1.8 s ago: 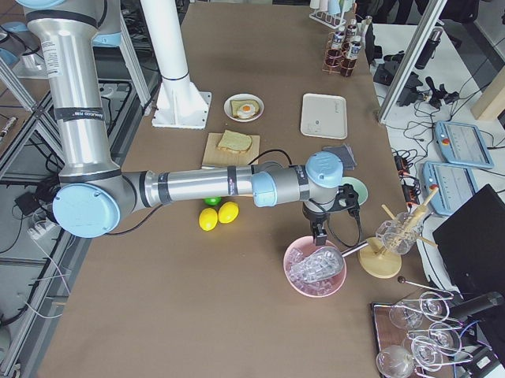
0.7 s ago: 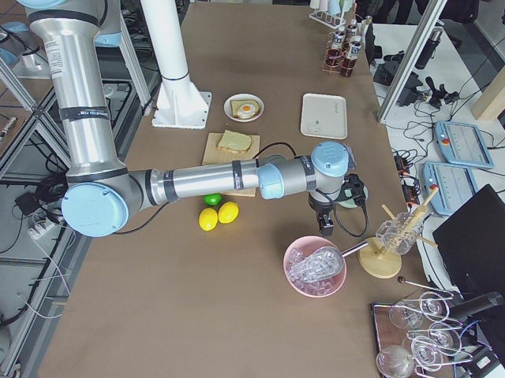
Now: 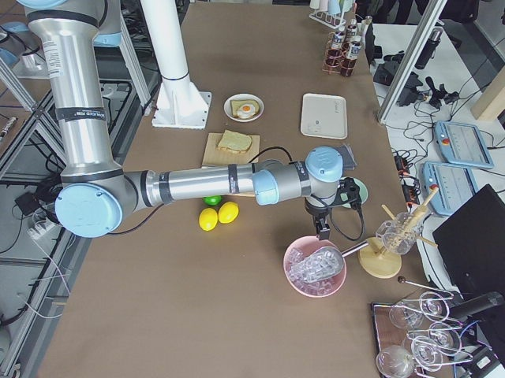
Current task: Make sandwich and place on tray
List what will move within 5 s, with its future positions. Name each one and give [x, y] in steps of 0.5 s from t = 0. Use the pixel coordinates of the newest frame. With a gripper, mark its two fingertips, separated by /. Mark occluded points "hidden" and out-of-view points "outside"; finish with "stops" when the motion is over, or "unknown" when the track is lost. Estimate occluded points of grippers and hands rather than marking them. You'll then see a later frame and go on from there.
robot's right gripper: [312, 210]/[319, 235] [306, 212]/[314, 237] [306, 213]/[313, 238] [301, 215]/[308, 241] [294, 219]/[299, 246] [294, 216]/[299, 243] [292, 213]/[298, 240] [292, 211]/[297, 237] [296, 183]/[300, 207] [287, 149]/[290, 169] [266, 134]/[268, 153]

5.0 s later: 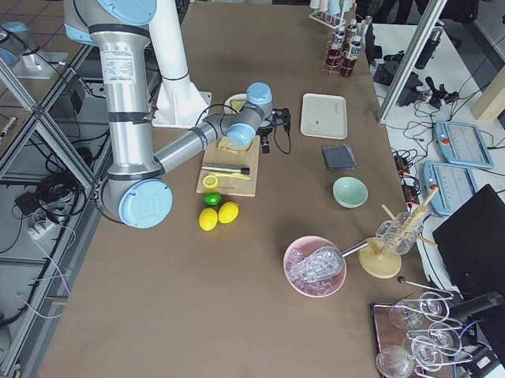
plain bread slice: [234, 142] [234, 142] [234, 142] [234, 142] [235, 141] [236, 141] [238, 134] [243, 117] [245, 111] [245, 106] [245, 106]
robot's right gripper: [265, 134]/[267, 152] [245, 138]/[244, 156] [236, 140]/[233, 157] [234, 140]/[231, 156] [232, 141]/[231, 155] [232, 147]/[231, 151] [236, 142]/[236, 144] [243, 120]/[243, 121] [241, 100]/[241, 102] [239, 104]/[239, 105] [240, 108]/[240, 109]

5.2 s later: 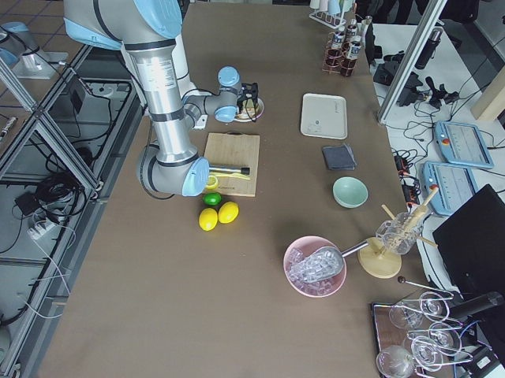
robot's left gripper: outside outside/[284, 0] [282, 12]/[282, 15] [272, 35]/[274, 36] [262, 50]/[263, 53] [256, 64]/[257, 68] [252, 80]/[252, 85] [248, 86]/[248, 92] [243, 94]/[244, 98] stops
robot's right gripper: [241, 107]/[241, 109] [247, 101]/[246, 112] [256, 96]/[255, 114] [270, 103]/[267, 121] [273, 108]/[270, 127] [273, 111]/[270, 129] [274, 113]/[270, 131] stops

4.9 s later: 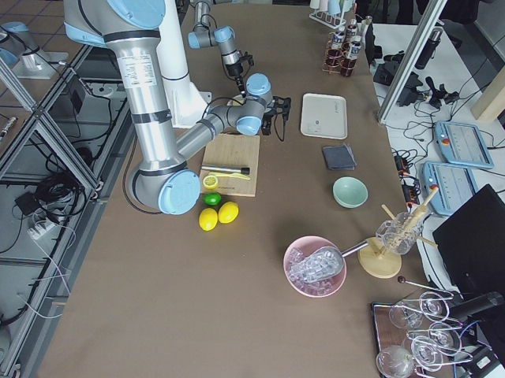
plain bread slice: [245, 106] [271, 101] [297, 95] [323, 100] [327, 105] stops
round white plate: [244, 107] [270, 103] [296, 99] [324, 103] [327, 108] stops
bread slice with fried egg: hidden hidden [299, 98] [324, 103] [327, 109] stops
robot's left gripper: [245, 97]/[245, 97] [257, 91]/[257, 91] [286, 87]/[286, 87] [310, 92]/[311, 92] [315, 98]/[315, 98] [316, 97]/[318, 98] [314, 84]/[324, 88] [298, 58]/[305, 64] [295, 27]/[299, 37] outside/[301, 7] outside
robot's right gripper: [272, 115]/[269, 133] [271, 116]/[268, 134] [270, 121]/[268, 139] [272, 123]/[269, 142] [273, 123]/[271, 142] [275, 123]/[272, 142] [276, 120]/[274, 140] [283, 128]/[282, 147] [292, 155]/[296, 173] [293, 197]/[301, 219] [284, 234]/[292, 260]

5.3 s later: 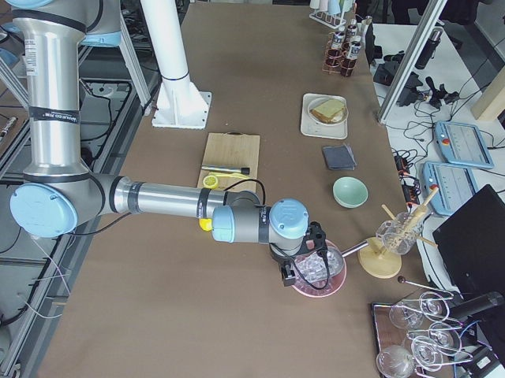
robot's right gripper: [279, 249]/[286, 277] [274, 256]/[280, 285] [278, 254]/[283, 283] [286, 245]/[291, 274] stops

